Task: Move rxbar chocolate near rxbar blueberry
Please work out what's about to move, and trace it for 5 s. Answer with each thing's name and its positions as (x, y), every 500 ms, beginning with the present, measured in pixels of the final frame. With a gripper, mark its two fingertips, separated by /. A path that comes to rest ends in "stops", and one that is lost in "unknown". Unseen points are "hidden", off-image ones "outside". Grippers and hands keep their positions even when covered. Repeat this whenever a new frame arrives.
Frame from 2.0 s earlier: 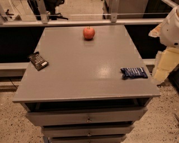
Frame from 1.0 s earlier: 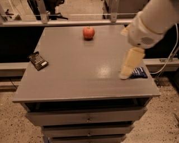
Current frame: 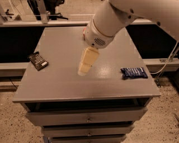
black chocolate rxbar: (38, 61) (38, 61) (38, 61) (38, 61) (38, 61) (38, 61) (38, 61) (36, 62) (41, 58) (49, 53) (60, 47)
robot gripper: (81, 74)/(84, 33) (65, 73)/(73, 36) (45, 71)/(56, 39) (32, 70)/(44, 42) (26, 70)/(38, 46) (26, 71)/(36, 50) (29, 68)/(35, 55) (30, 66)/(33, 60) (36, 61)/(38, 57) (45, 56)/(47, 51) (56, 50)/(58, 45)

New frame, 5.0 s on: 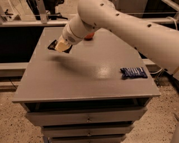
black chocolate rxbar: (60, 47) (63, 47) (72, 47) (93, 47) (109, 47) (119, 48) (124, 53) (124, 55) (124, 57) (122, 59) (121, 60)
robot gripper: (56, 50)/(58, 45) (59, 50)/(61, 45) (69, 50)/(70, 45) (90, 50)/(91, 46) (105, 49)/(106, 45) (116, 50)/(117, 46) (122, 53)/(122, 50) (122, 55)/(122, 52) (121, 57)/(121, 53) (118, 59)/(119, 55) (116, 60)/(117, 56)

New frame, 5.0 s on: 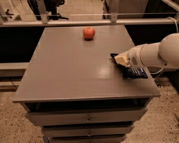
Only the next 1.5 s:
robot gripper: (116, 60)/(117, 56) (111, 63)/(117, 53) (111, 62)/(120, 47) (113, 59)/(126, 41)

